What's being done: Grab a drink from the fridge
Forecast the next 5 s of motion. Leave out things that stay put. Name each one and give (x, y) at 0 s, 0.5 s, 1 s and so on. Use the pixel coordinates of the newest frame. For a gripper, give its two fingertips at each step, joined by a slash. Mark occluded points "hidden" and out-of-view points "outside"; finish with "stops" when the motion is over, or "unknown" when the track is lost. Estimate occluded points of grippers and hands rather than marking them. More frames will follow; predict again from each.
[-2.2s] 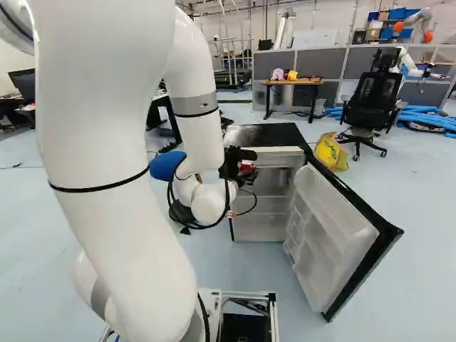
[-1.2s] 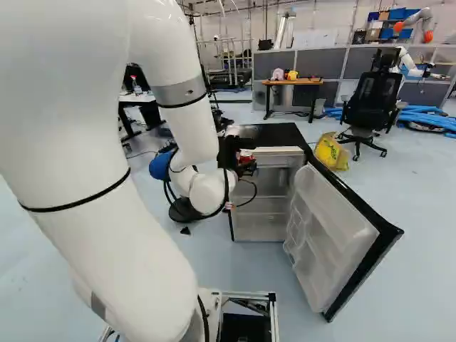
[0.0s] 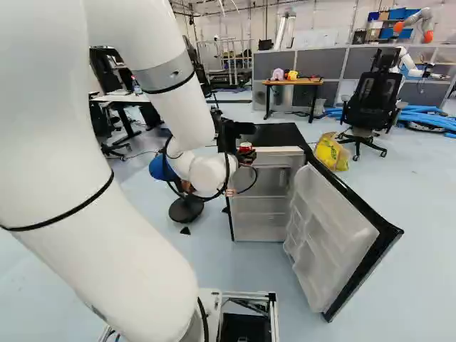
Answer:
red soda can: (246, 155) (247, 151) (248, 147) (249, 141) (249, 139) (249, 137) (248, 134) stops
black robot gripper: (239, 151)/(254, 152) (240, 146)/(254, 147) (241, 142)/(255, 143) (242, 136)/(256, 136) (242, 134)/(256, 134) (242, 132)/(255, 132) (242, 129)/(255, 129) stops

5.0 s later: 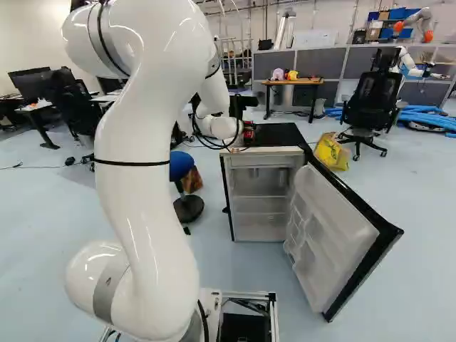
black robot gripper: (242, 128)/(254, 128) (236, 128)/(259, 128) (236, 129)/(260, 131) (236, 130)/(261, 134) (236, 131)/(261, 137) (243, 130)/(271, 138) (252, 127)/(281, 139) (268, 126)/(299, 143) (284, 128)/(315, 150) (296, 131)/(327, 157) (303, 136)/(335, 165)

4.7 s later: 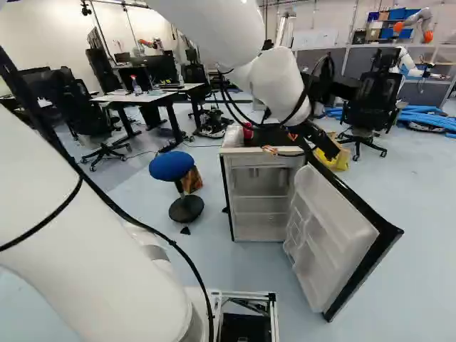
black robot gripper: (300, 133)/(331, 160) (306, 139)/(337, 169) (312, 144)/(345, 176) (324, 145)/(358, 177) (335, 147)/(367, 180) (340, 154)/(371, 185) (342, 162)/(374, 192) (344, 169)/(375, 198) (344, 175)/(372, 204) (343, 179)/(372, 211) (343, 184)/(373, 219)

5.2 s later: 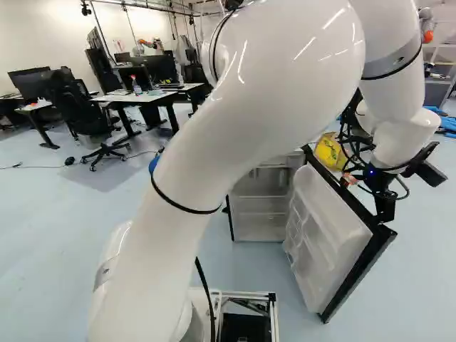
black mini fridge door: (332, 237) (323, 239) (312, 239) (300, 238) (290, 235) (282, 231) (274, 227) (272, 222) (269, 218) (267, 214) (266, 211)
black robot gripper: (342, 187)/(373, 222) (338, 193)/(368, 232) (331, 198)/(356, 240) (320, 201)/(343, 242) (307, 202)/(329, 242) (293, 202)/(314, 240) (279, 202)/(299, 239) (270, 199)/(291, 233) (261, 196)/(283, 227) (253, 193)/(276, 220) (247, 188)/(271, 211)

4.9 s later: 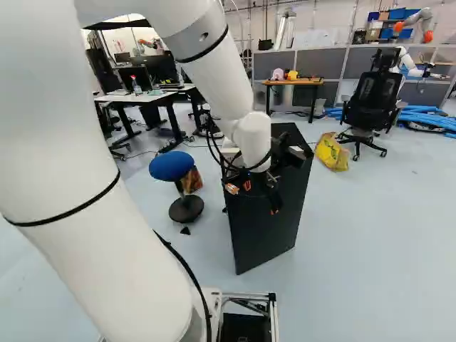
black mini fridge door: (266, 212) (266, 209) (266, 206) (266, 203) (266, 200) stops
black robot gripper: (248, 189)/(272, 213) (241, 184)/(266, 203) (235, 179)/(260, 194) (231, 174)/(256, 185) (231, 170)/(257, 179) (232, 167)/(258, 174) (232, 165)/(258, 172) (232, 164)/(258, 171) (231, 167)/(257, 174) (228, 169)/(256, 176) (230, 160)/(257, 167)

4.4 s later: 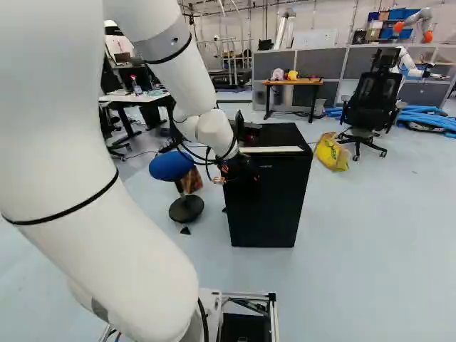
black robot gripper: (228, 170)/(256, 178) (230, 162)/(257, 169) (231, 153)/(258, 160) (233, 145)/(259, 150) (229, 138)/(256, 142) (227, 135)/(254, 138) (228, 135)/(255, 137) (231, 135)/(256, 136) (234, 136)/(258, 136) (237, 133)/(260, 134) (238, 130)/(260, 131)

